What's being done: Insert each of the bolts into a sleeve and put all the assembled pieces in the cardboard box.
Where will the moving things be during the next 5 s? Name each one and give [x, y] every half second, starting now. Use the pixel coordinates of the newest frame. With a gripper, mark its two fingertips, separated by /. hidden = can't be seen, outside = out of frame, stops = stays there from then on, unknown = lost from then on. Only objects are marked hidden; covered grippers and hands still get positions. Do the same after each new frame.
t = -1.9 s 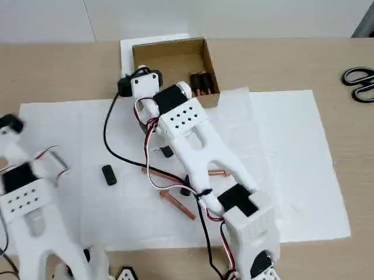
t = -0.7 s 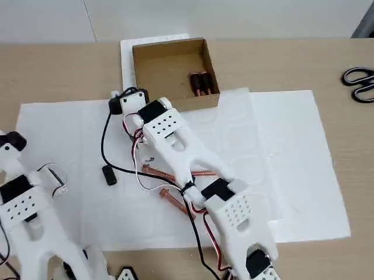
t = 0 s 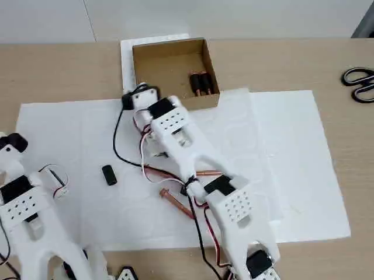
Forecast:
black sleeve: [164, 150] [167, 149] [180, 135] [186, 130] [189, 127] [192, 126] [193, 125] [193, 125] [197, 124] [202, 123] [202, 123]
left gripper: [51, 197]/[61, 190] [63, 178]/[72, 174] [71, 126]/[82, 126] [104, 135]/[116, 139] [144, 160]/[157, 167] [149, 166]/[157, 178] [149, 166]/[157, 178] [151, 168]/[155, 179] [153, 168]/[151, 180] [153, 169]/[151, 176] [154, 162]/[153, 168]
right gripper: [158, 151]/[169, 146] [160, 149]/[172, 144] [174, 135]/[186, 130] [179, 129]/[192, 126] [183, 127]/[196, 123] [186, 125]/[199, 122] [186, 125]/[199, 121] [187, 125]/[200, 121] [191, 124]/[203, 121] [196, 123]/[209, 120] [198, 120]/[211, 117]

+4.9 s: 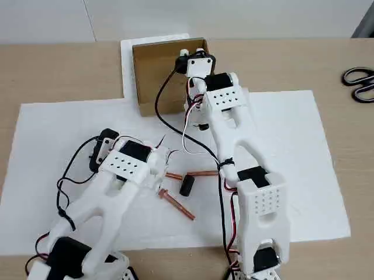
copper bolt: [162, 174] [164, 140] [165, 105] [167, 71] [174, 74] [181, 77] [187, 81] [190, 91] [197, 101] [202, 110] hidden
left gripper: [153, 169]/[151, 176] [156, 135]/[158, 140] [159, 101]/[164, 104] [162, 68]/[170, 68] [170, 73]/[179, 72] [178, 78]/[189, 77] [185, 84]/[197, 82] [187, 94]/[199, 92] [194, 102]/[205, 100] [199, 98]/[217, 94] [202, 70]/[237, 58]
right gripper: [196, 123]/[209, 120] [207, 108]/[220, 105] [218, 93]/[230, 91] [228, 79]/[241, 77] [216, 94]/[229, 90] [204, 109]/[217, 104] [195, 121]/[208, 115] [197, 122]/[210, 116] [199, 121]/[212, 114] [197, 121]/[210, 114] [194, 121]/[207, 115]

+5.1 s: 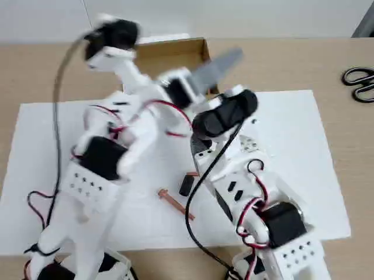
copper bolt: hidden [205, 122] [197, 85] [185, 67] [183, 80] [186, 84] hidden hidden hidden hidden hidden
black sleeve: hidden [205, 121] [196, 83] [186, 56] hidden [186, 83] hidden hidden hidden hidden hidden
left gripper: [202, 64]/[241, 51] [137, 44]/[149, 40] [152, 131]/[159, 134] [173, 164]/[181, 169] [178, 168]/[185, 174] [166, 165]/[173, 170] [170, 159]/[176, 165] [188, 153]/[194, 159] [202, 149]/[207, 155] [199, 152]/[204, 159] [196, 155]/[200, 163]
right gripper: [193, 121]/[206, 115] [197, 125]/[211, 118] [190, 87]/[203, 82] [179, 68]/[191, 64] [176, 82]/[191, 78] [181, 76]/[198, 72] [209, 97]/[224, 93] [249, 140]/[262, 136] [282, 174]/[291, 170] [281, 173]/[290, 169] [280, 172]/[288, 168]

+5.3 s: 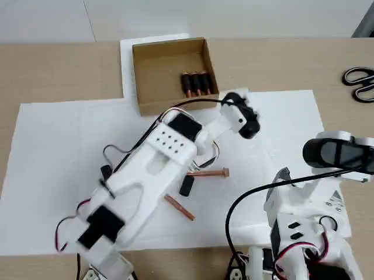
copper bolt: [209, 173] [209, 173] [209, 173] hidden hidden [197, 106] [153, 95] [126, 92] [117, 94] [109, 97] [110, 98]
black sleeve: [187, 185] [187, 185] [187, 185] hidden hidden [190, 181] [190, 181] [190, 181] [190, 181] [190, 181] [189, 176]
left gripper: [195, 156]/[198, 166] [207, 162]/[212, 176] [212, 164]/[214, 181] [213, 168]/[214, 179] [216, 157]/[217, 165] [199, 107]/[206, 112] [148, 88]/[157, 88] [119, 86]/[128, 84] [110, 90]/[117, 86] [100, 93]/[107, 88] [102, 93]/[108, 89]
right gripper: [280, 171]/[288, 167] [277, 174]/[285, 170] [276, 174]/[284, 170] [278, 168]/[285, 164] [277, 168]/[284, 164] [266, 163]/[273, 160] [230, 151]/[240, 146] [206, 153]/[219, 148] [195, 166]/[210, 162] [183, 179]/[201, 176] [181, 176]/[198, 174]

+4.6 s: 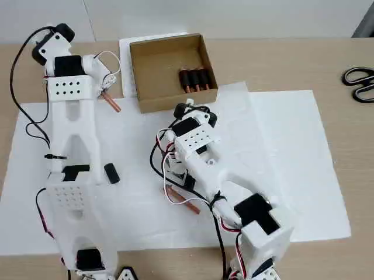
copper bolt: [107, 97] [111, 98] [115, 98] [129, 95] [181, 81] [233, 66] [297, 72] [331, 84] [331, 91] [294, 86] [242, 55]
black sleeve: [190, 181] [189, 175] [189, 169] [194, 163] [224, 156] [253, 150] hidden hidden hidden [273, 143] [244, 142]
left gripper: [98, 93]/[105, 89] [102, 94]/[109, 89] [107, 94]/[113, 89] [121, 91]/[128, 87] [174, 77]/[185, 77] [228, 63]/[242, 66] [297, 65]/[312, 71] [335, 74]/[349, 80] [335, 81]/[347, 88] [292, 81]/[303, 87] [238, 47]/[252, 54]
right gripper: [181, 181]/[199, 179] [181, 175]/[198, 173] [181, 168]/[196, 167] [187, 162]/[201, 160] [215, 153]/[232, 151] [244, 145]/[262, 141] [266, 139]/[284, 136] [281, 139]/[299, 138] [285, 139]/[304, 137] [268, 139]/[287, 136] [234, 139]/[252, 135]

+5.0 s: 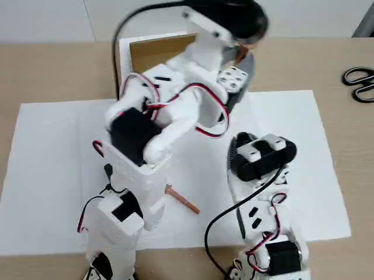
copper bolt: [242, 55] [225, 76] [177, 114] [183, 114] [189, 115] [192, 117] [194, 120] [194, 123] [195, 126] [204, 135] [214, 113]
black sleeve: [244, 142] [236, 146] [207, 150] hidden hidden hidden hidden hidden [199, 139] [204, 141] [213, 115]
left gripper: [238, 47]/[252, 54] [224, 66]/[240, 73] [171, 109]/[188, 113] [177, 111]/[194, 114] [183, 112]/[199, 116] [186, 115]/[202, 118] [187, 118]/[203, 121] [188, 121]/[203, 124] [188, 125]/[204, 127] [194, 123]/[216, 129] [142, 113]/[152, 116]
right gripper: [234, 139]/[252, 135] [227, 143]/[244, 138] [199, 146]/[214, 139] [194, 147]/[209, 140] [189, 147]/[205, 140] [188, 149]/[203, 142] [188, 151]/[203, 144] [189, 146]/[204, 139] [191, 140]/[206, 132] [196, 137]/[214, 129] [203, 109]/[223, 101]

